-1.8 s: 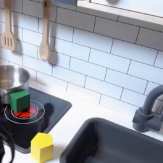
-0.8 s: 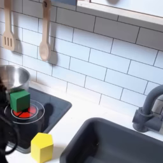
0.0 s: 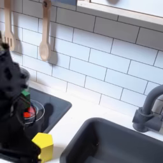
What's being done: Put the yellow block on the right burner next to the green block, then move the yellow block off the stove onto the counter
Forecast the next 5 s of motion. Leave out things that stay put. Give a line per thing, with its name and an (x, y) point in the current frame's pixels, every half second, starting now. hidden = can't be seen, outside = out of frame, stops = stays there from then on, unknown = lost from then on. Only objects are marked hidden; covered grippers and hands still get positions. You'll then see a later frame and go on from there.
yellow block: (42, 147) (42, 147) (42, 147) (42, 147) (42, 147) (42, 148) (41, 148) (41, 148) (40, 148) (39, 142) (37, 133)
gripper: outside (18, 157) (29, 141) (34, 137) (37, 137) (41, 140) (42, 143) (41, 143) (41, 144) (41, 134) (39, 122)

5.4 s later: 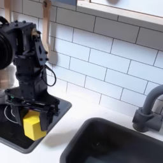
yellow block: (35, 125) (29, 124) (22, 122) (18, 121) (20, 126) stops
gripper: (34, 118) (26, 110) (19, 109) (17, 116) (19, 120) (21, 118) (16, 110) (13, 103) (13, 103) (15, 97) (13, 92)

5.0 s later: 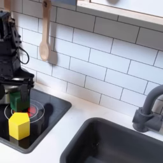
green cube: (20, 101) (20, 101) (19, 101) (19, 100) (20, 100) (23, 105) stops
gripper: (13, 92) (9, 91) (6, 89) (3, 89) (10, 98) (15, 100) (14, 101) (13, 102) (12, 106) (12, 111) (13, 109)

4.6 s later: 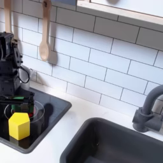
yellow block: (19, 126) (19, 126) (19, 126) (19, 126) (19, 126) (19, 126) (19, 126) (19, 126) (19, 126) (19, 127) (18, 131)
gripper: (12, 111) (14, 106) (16, 95) (15, 98) (12, 106) (12, 111) (13, 111) (13, 114) (14, 113) (16, 114) (18, 116)

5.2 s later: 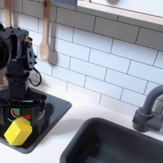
yellow block: (18, 132) (15, 133) (3, 149) stops
gripper: (18, 116) (15, 115) (5, 106) (5, 102) (7, 100) (7, 92) (6, 90) (4, 96) (1, 99) outside outside

